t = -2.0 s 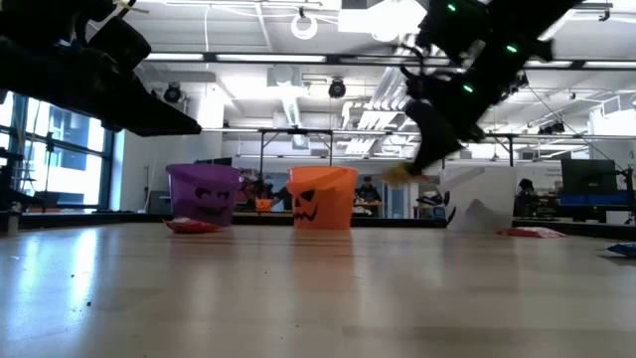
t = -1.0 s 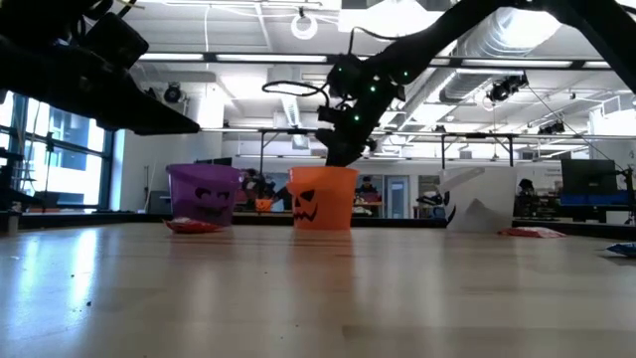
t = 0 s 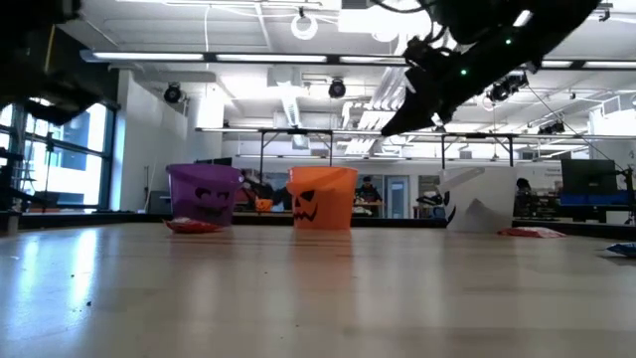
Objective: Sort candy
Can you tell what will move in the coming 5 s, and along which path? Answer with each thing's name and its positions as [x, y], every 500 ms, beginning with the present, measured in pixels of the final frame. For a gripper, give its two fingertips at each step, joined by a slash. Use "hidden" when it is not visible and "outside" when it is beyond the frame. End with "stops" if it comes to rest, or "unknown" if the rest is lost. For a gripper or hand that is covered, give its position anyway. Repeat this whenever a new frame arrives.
blue and white candy bar: hidden hidden hidden hidden [72, 194] [290, 113] [320, 92] [323, 90] [325, 89] [356, 99] [452, 153]
robot's left gripper: outside outside outside outside [39, 195]/[37, 195] [277, 121]/[277, 121] [314, 103]/[314, 103] [318, 94]/[318, 93] [322, 91]/[320, 88] [327, 104]/[321, 94] [316, 123]/[309, 115]
robot's right gripper: [382, 135]/[382, 135] [390, 130]/[390, 130] [390, 130]/[390, 130] [390, 130]/[390, 130] [391, 132]/[391, 132] [387, 128]/[387, 128] [357, 87]/[356, 84] [340, 70]/[334, 71] [335, 66]/[335, 66] [360, 78]/[360, 78] [444, 134]/[444, 133]

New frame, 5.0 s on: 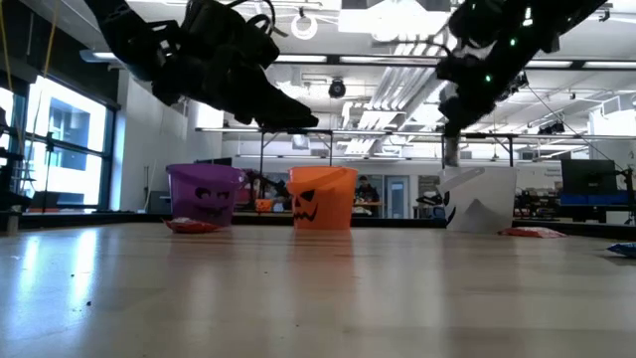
red candy packet: [193, 226] [193, 226] [193, 226] [192, 226] [192, 226] [181, 226] [162, 226] [147, 227] [153, 227] [168, 227] [167, 227]
robot's left gripper: [316, 123]/[309, 115] [305, 150]/[298, 147] [242, 201]/[237, 207] [207, 211]/[202, 220] [191, 218]/[178, 230] [184, 213]/[165, 226] [165, 215]/[139, 228] [149, 207]/[114, 217] [143, 218]/[111, 233] [144, 223]/[143, 224] [148, 226]/[145, 227]
robot's right gripper: [444, 134]/[444, 133] [467, 174]/[470, 173] [458, 144]/[469, 138] [450, 127]/[458, 124] stops

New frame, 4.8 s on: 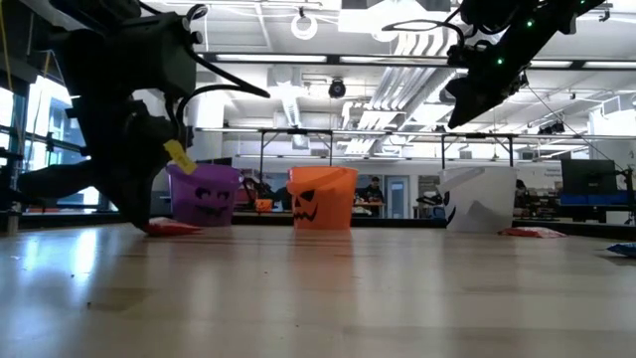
red candy packet: [169, 227] [165, 227] [166, 225] [168, 223] [211, 162] [207, 134] hidden hidden hidden hidden hidden
robot's left gripper: [143, 224]/[143, 224] [162, 214]/[150, 224] [176, 221]/[163, 235] [170, 228]/[169, 229] [217, 155]/[217, 155] [216, 117]/[216, 117] [213, 161]/[214, 161] [233, 141]/[237, 144] [271, 122]/[274, 122] [274, 91]/[275, 89] [274, 97]/[274, 95]
robot's right gripper: [451, 127]/[458, 125] [451, 128]/[459, 125] [451, 128]/[459, 125] [451, 128]/[459, 125] [451, 128]/[459, 125] [451, 128]/[458, 125] [450, 128]/[457, 126] [444, 122]/[445, 122] [487, 155]/[487, 155] [627, 215]/[610, 215] [629, 253]/[604, 245]

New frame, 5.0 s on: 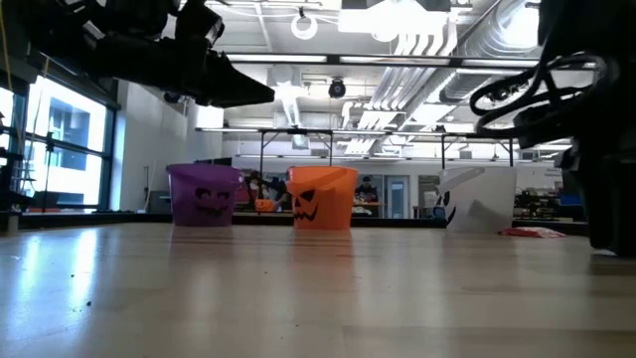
blue and white candy bar: [627, 250] [614, 240] [587, 217] [533, 173] [490, 145] [483, 144] hidden hidden hidden hidden hidden
robot's left gripper: [274, 97]/[274, 95] [273, 100]/[274, 98] [273, 102]/[273, 100] [273, 103]/[273, 101] [273, 103]/[273, 101] [273, 103]/[273, 101] [273, 104]/[273, 102] [271, 108]/[271, 106] [271, 108]/[271, 106] [271, 109]/[271, 107] [270, 114]/[269, 112]
robot's right gripper: [629, 253]/[604, 245] [585, 246]/[584, 246] [560, 205]/[560, 205] [517, 144]/[517, 144] [487, 111]/[487, 111] [476, 150]/[476, 150] [472, 147]/[479, 143] [511, 202]/[521, 200] [515, 231]/[526, 226] [512, 228]/[516, 226] [523, 213]/[531, 208]

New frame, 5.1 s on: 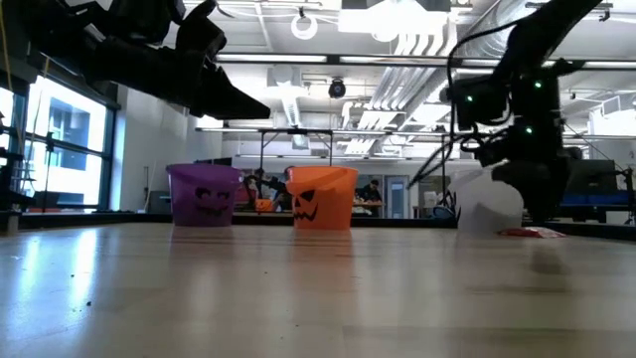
red candy packet: [532, 232] [527, 232] [522, 232] [515, 232] [497, 232] [477, 229] [473, 235] [468, 233] [437, 218] [408, 200] [390, 170]
robot's left gripper: [269, 115]/[269, 114] [269, 115]/[269, 114] [269, 114]/[268, 113] [269, 115]/[268, 113] [269, 111]/[267, 109] [262, 95]/[260, 92] [261, 96]/[259, 93] [259, 92]/[257, 89] [264, 122]/[261, 121] [312, 153]/[307, 168] [357, 144]/[358, 167]
robot's right gripper: [538, 222]/[548, 216] [537, 243]/[552, 235] [524, 229]/[525, 229] [522, 237]/[540, 231] [519, 237]/[520, 237] [493, 226]/[493, 226] [482, 216]/[495, 213] [486, 245]/[499, 236] [480, 241]/[481, 241] [426, 197]/[426, 197] [412, 167]/[412, 167]

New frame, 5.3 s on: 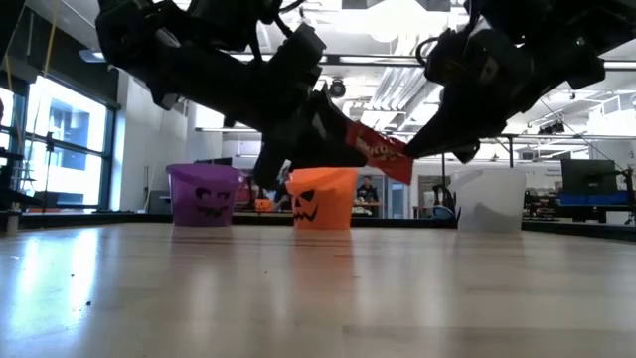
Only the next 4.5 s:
red candy packet: [380, 152] [377, 152] [295, 132] [214, 114] [204, 152] hidden hidden hidden hidden hidden
robot's left gripper: [366, 141]/[365, 161] [365, 150]/[365, 151] [318, 132]/[318, 132] [198, 106]/[198, 106] [196, 151]/[196, 151] [203, 160]/[208, 162] [218, 138]/[224, 138] [208, 117]/[208, 116] [183, 92]/[183, 92] [169, 90]/[169, 90]
robot's right gripper: [407, 154]/[407, 154] [405, 145]/[405, 147] [406, 100]/[400, 116] [418, 104]/[415, 116] [418, 105]/[415, 116] [417, 107]/[415, 117] [410, 111]/[409, 113] [427, 146]/[427, 146] [446, 137]/[446, 137] [447, 126]/[447, 126]

